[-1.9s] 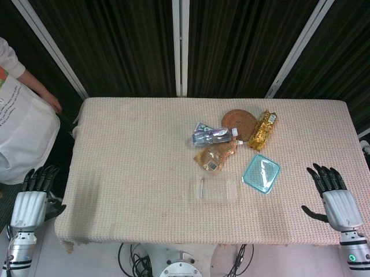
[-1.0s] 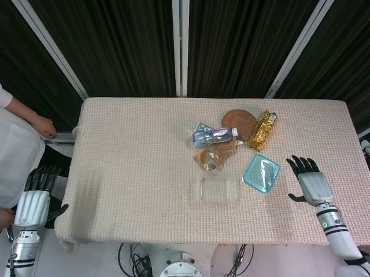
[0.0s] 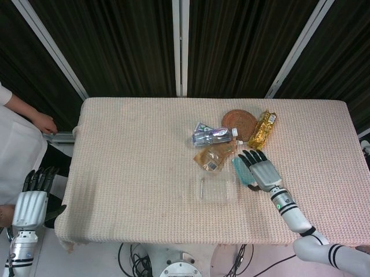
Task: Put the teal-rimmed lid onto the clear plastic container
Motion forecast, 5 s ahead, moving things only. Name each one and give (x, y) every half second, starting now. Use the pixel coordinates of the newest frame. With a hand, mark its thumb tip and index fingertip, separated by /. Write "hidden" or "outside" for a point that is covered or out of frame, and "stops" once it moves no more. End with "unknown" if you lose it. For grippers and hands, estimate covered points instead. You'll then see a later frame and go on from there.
teal-rimmed lid: (251, 169) (251, 168) (252, 168) (254, 167) (255, 173) (252, 195) (242, 194) (236, 189) (224, 185) (201, 190) (198, 190)
clear plastic container: (217, 188) (217, 188) (217, 188) (217, 188) (217, 188) (216, 188) (208, 188) (203, 188) (199, 188) stops
right robot hand: (248, 185)/(238, 155) (251, 184)/(236, 153) (251, 182)/(238, 153) (254, 182)/(241, 152) (252, 190)/(240, 154) (249, 213)/(235, 175) (239, 211)/(224, 176) (235, 207)/(217, 170) (225, 202)/(205, 166) (201, 207)/(184, 171) (197, 207)/(181, 172)

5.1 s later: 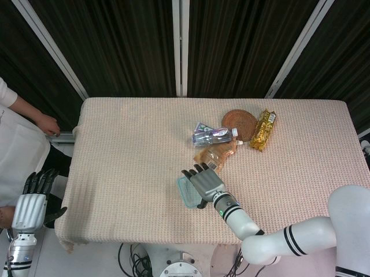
right robot hand: (197, 207)/(182, 171) (200, 207)/(187, 170) (198, 205)/(188, 168) (197, 205)/(188, 168) (196, 206)/(187, 170) (198, 208)/(188, 170) (198, 210)/(186, 173) (197, 214)/(182, 178) (198, 215)/(182, 179) (199, 218)/(182, 181) (207, 234)/(186, 198)

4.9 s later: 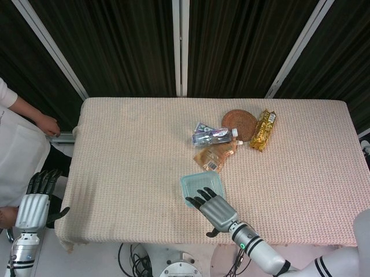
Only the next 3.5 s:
right robot hand: (206, 234)/(186, 198) (207, 234)/(186, 199) (210, 222)/(194, 184) (213, 207)/(201, 170) (212, 208)/(199, 172) (205, 215)/(188, 178) (199, 217)/(181, 181) (195, 218)/(176, 182)

